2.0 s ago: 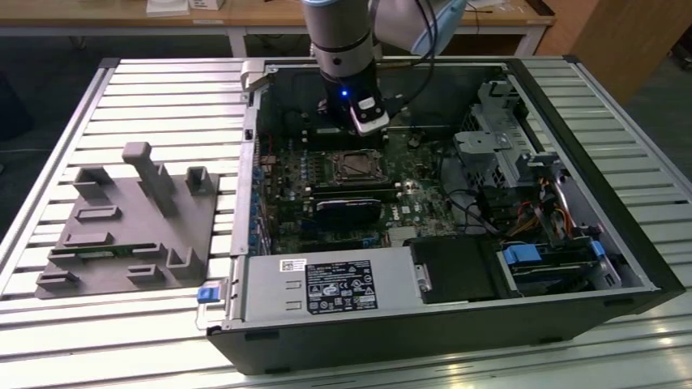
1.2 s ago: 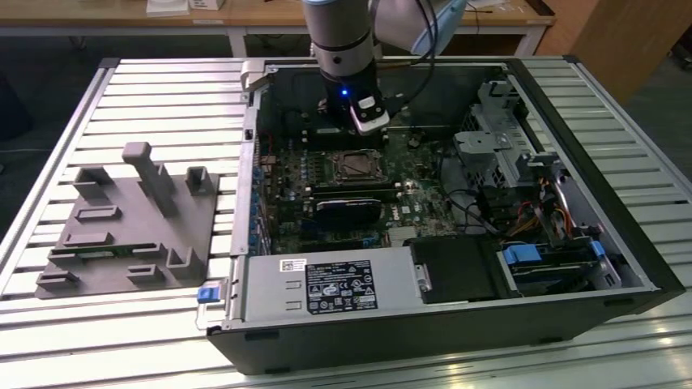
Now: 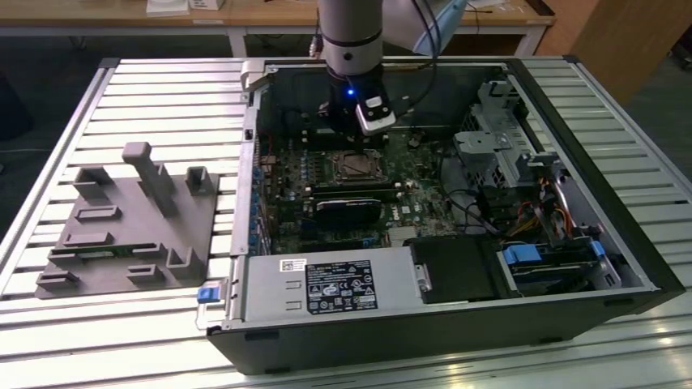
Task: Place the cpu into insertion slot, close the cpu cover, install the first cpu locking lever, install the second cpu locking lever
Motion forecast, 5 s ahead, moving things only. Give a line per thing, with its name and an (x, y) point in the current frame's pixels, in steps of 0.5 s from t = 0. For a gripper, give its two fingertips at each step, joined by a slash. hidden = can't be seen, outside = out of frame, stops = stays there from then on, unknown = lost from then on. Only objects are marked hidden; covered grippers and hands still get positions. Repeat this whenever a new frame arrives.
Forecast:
gripper: (361, 154)/(360, 154) (359, 158)/(359, 158) (359, 163)/(359, 163) stops

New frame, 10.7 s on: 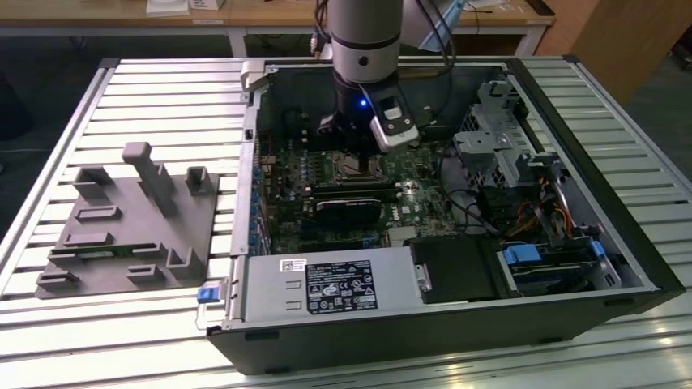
gripper: (365, 175)/(365, 175) (363, 176)/(363, 176) (359, 177)/(359, 177) (354, 178)/(354, 178) (351, 180)/(351, 180) stops

